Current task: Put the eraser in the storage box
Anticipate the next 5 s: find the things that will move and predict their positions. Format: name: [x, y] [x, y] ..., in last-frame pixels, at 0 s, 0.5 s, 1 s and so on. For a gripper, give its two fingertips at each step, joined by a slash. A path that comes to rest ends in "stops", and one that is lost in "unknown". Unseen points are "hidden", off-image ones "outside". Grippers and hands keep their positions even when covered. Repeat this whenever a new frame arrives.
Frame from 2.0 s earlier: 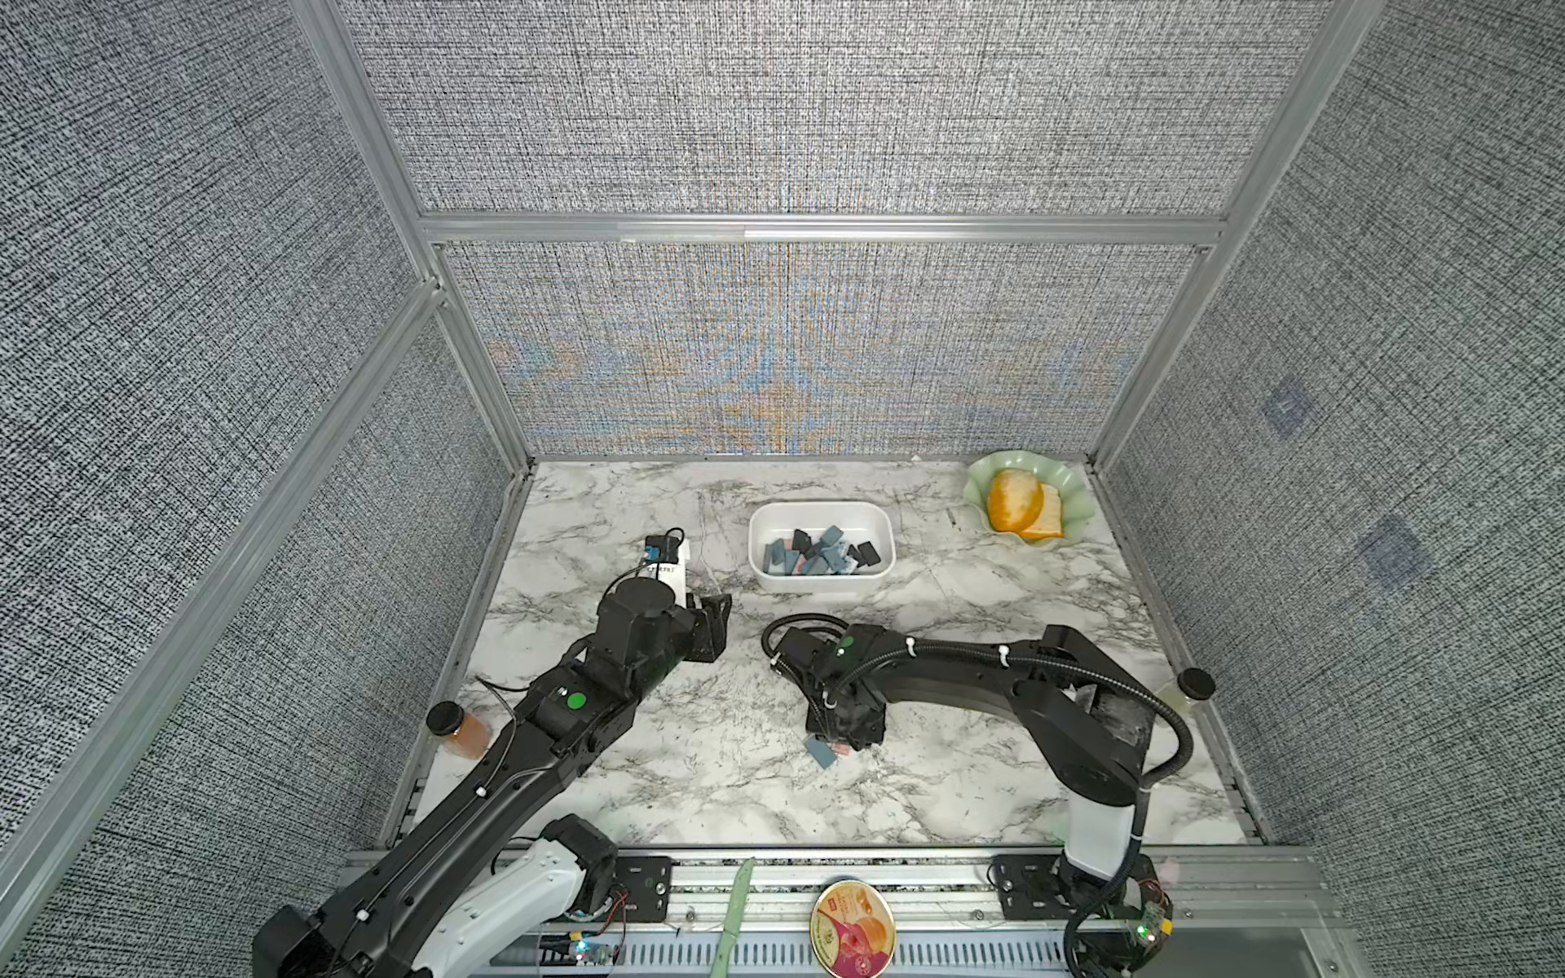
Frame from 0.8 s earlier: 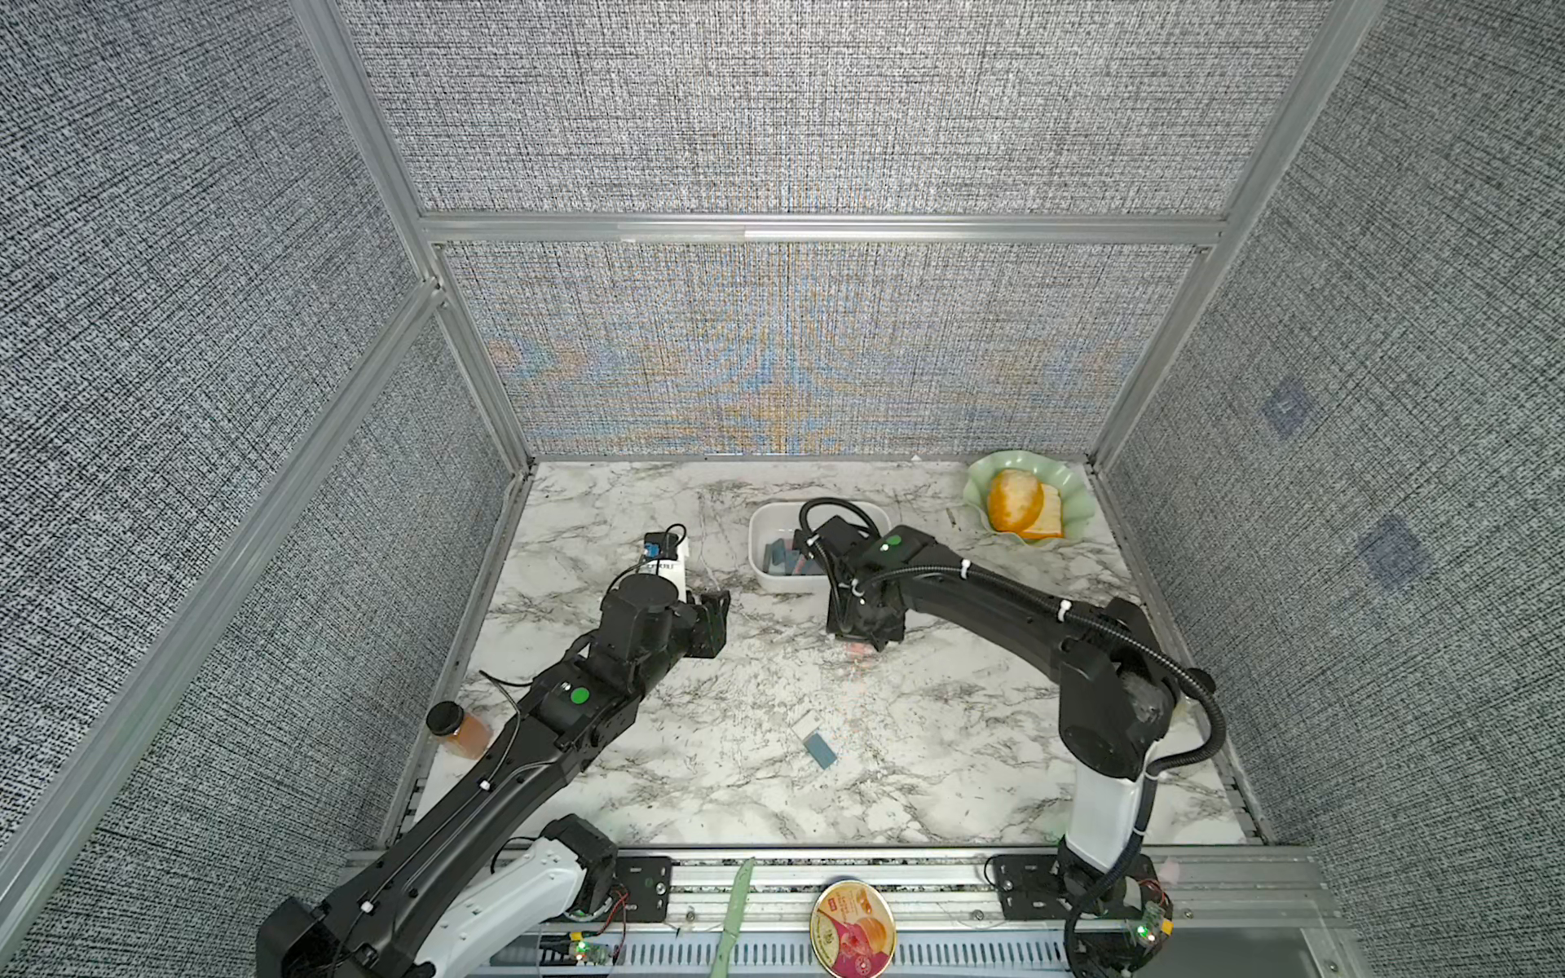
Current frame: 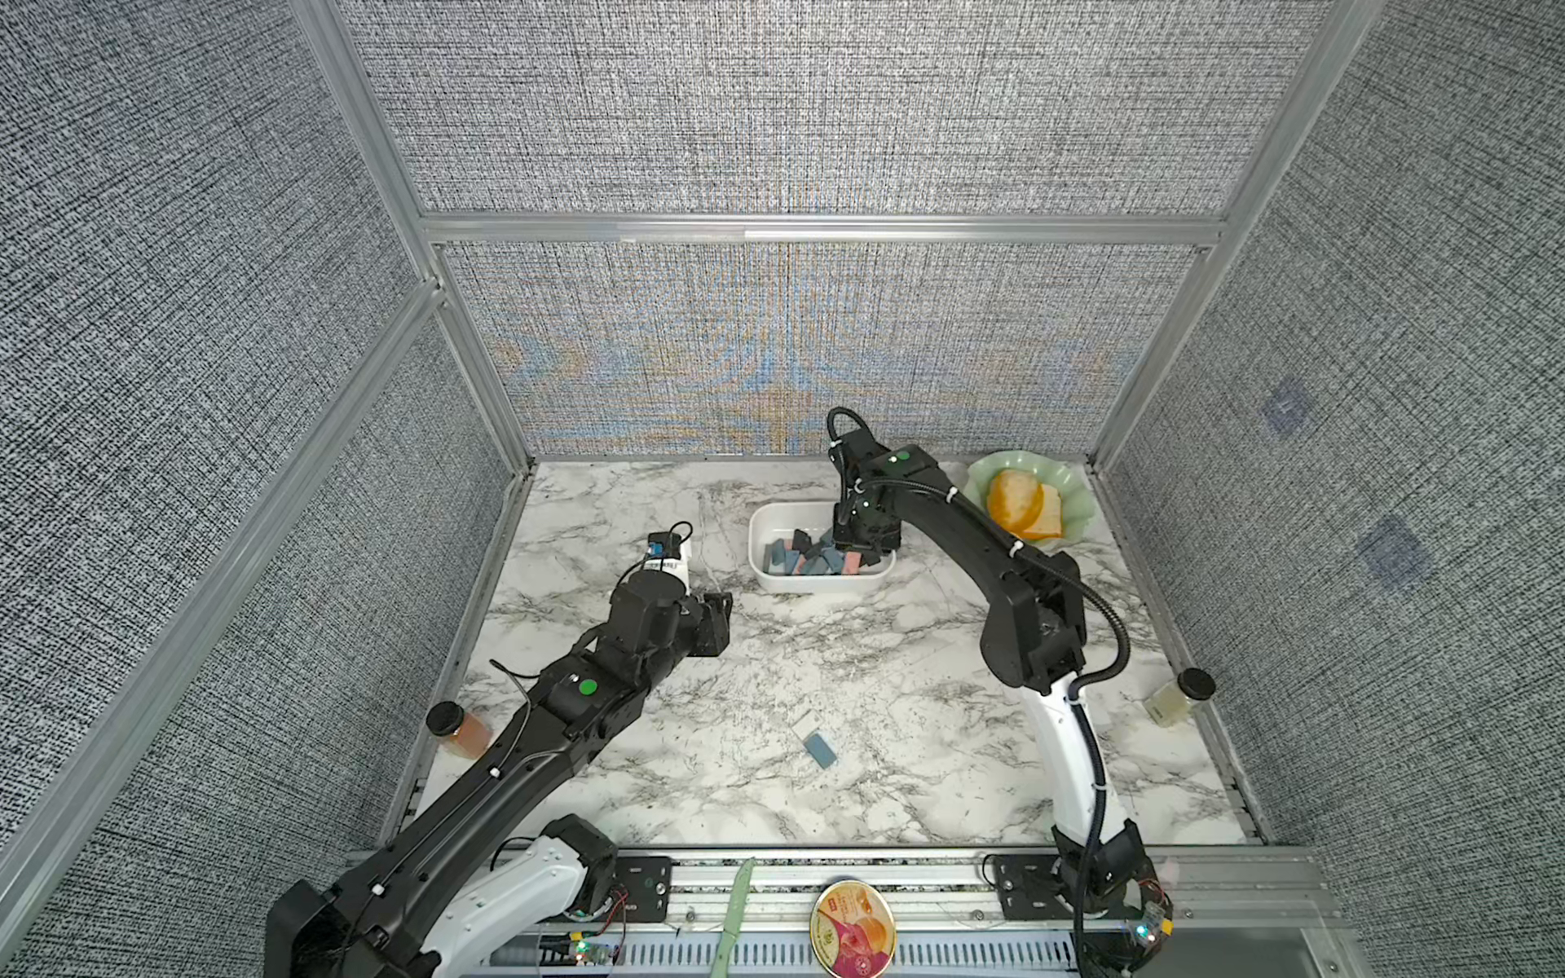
robot's left gripper: [694, 598]/[730, 597] [733, 615]/[766, 621] [785, 680]/[819, 700] [796, 708]/[830, 726] [797, 717]/[829, 736] [794, 710]/[822, 725] [795, 713]/[820, 727] [797, 714]/[812, 722] [799, 712]/[814, 719] [804, 681]/[818, 687] [809, 593]/[823, 598]
robot's right gripper: [844, 547]/[868, 549] [849, 517]/[886, 522] [900, 537]/[941, 544] [917, 576]/[958, 584] [922, 588]/[962, 596] [923, 592]/[963, 600] [923, 595]/[963, 604] [924, 598]/[964, 607] [925, 598]/[965, 607] [927, 596]/[967, 605] [938, 589]/[979, 599]

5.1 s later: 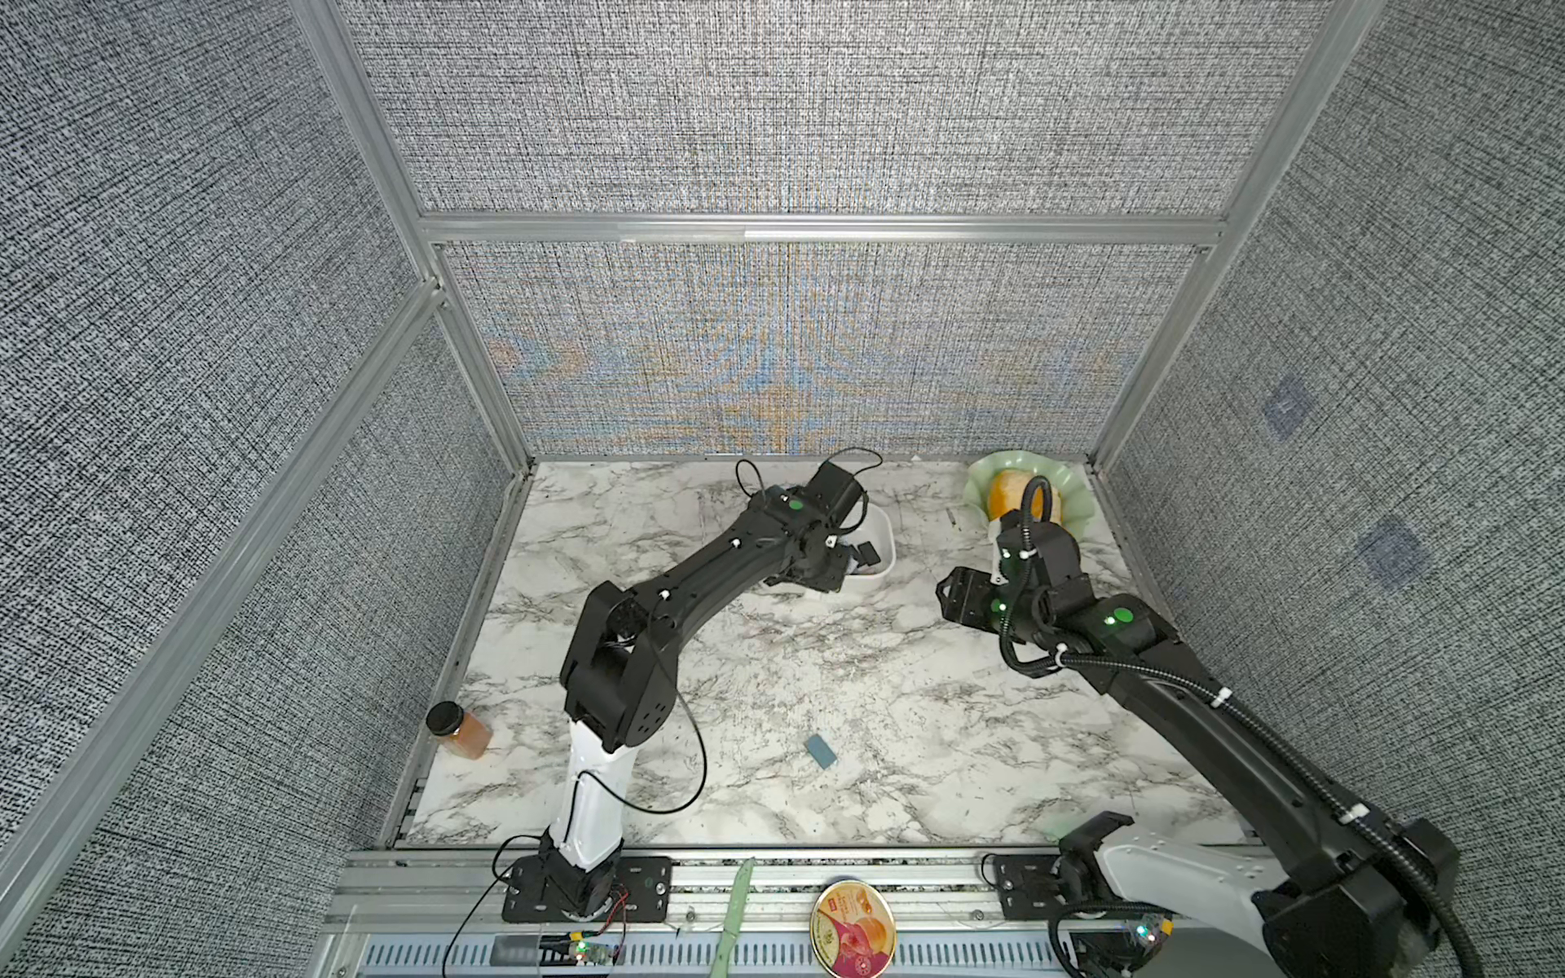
robot's left gripper: [812, 572]/[826, 577] [805, 543]/[818, 546] [797, 533]/[825, 538] [762, 497]/[796, 499] [683, 552]/[719, 548] [650, 572]/[687, 565] [647, 577]/[684, 569] [646, 580]/[683, 573] [643, 582]/[680, 575] [646, 581]/[684, 574] [656, 580]/[694, 574]
robot's right gripper: [939, 588]/[980, 599] [935, 603]/[975, 614] [928, 605]/[968, 613] [858, 673]/[896, 659] [813, 752]/[842, 720] [810, 775]/[836, 741] [814, 768]/[834, 742] [808, 755]/[817, 744] [810, 750]/[818, 741] [813, 654]/[822, 647] [816, 548]/[826, 544]

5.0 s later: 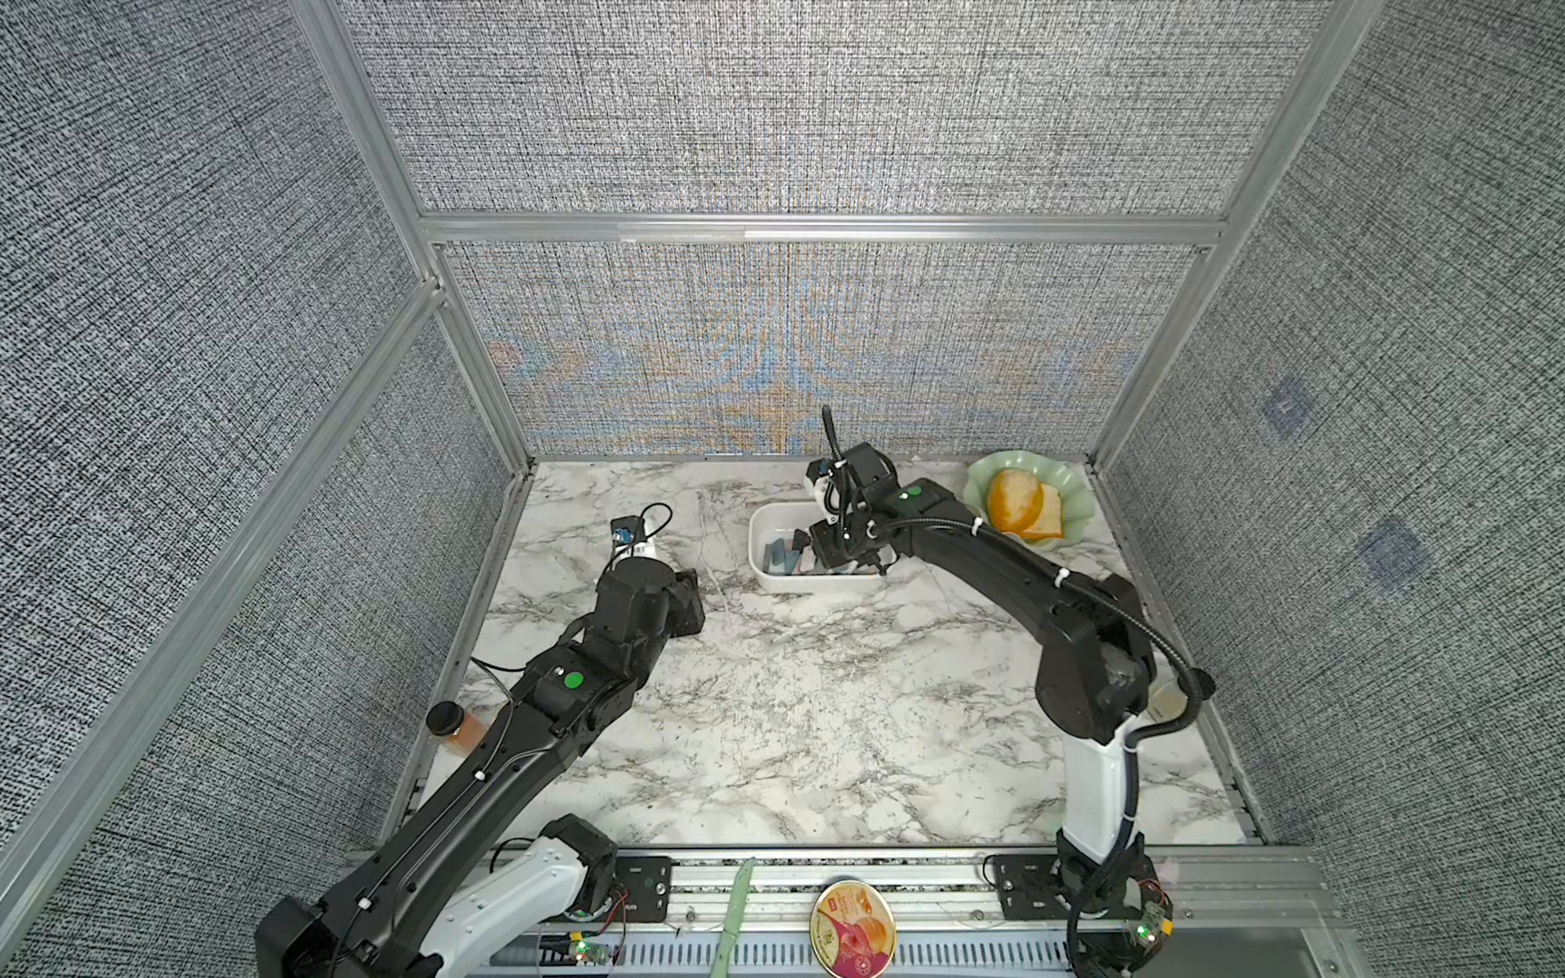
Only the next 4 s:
robot's left gripper: [656, 580]/[694, 574] [659, 574]/[697, 568] [638, 560]/[701, 551] [562, 585]/[632, 564] [530, 639]/[597, 613] [547, 620]/[613, 603] [557, 604]/[621, 593] stops
robot's right gripper: [816, 548]/[826, 544] [819, 544]/[844, 538] [817, 526]/[862, 513] [926, 514]/[986, 506] [1006, 596]/[1068, 601] stops

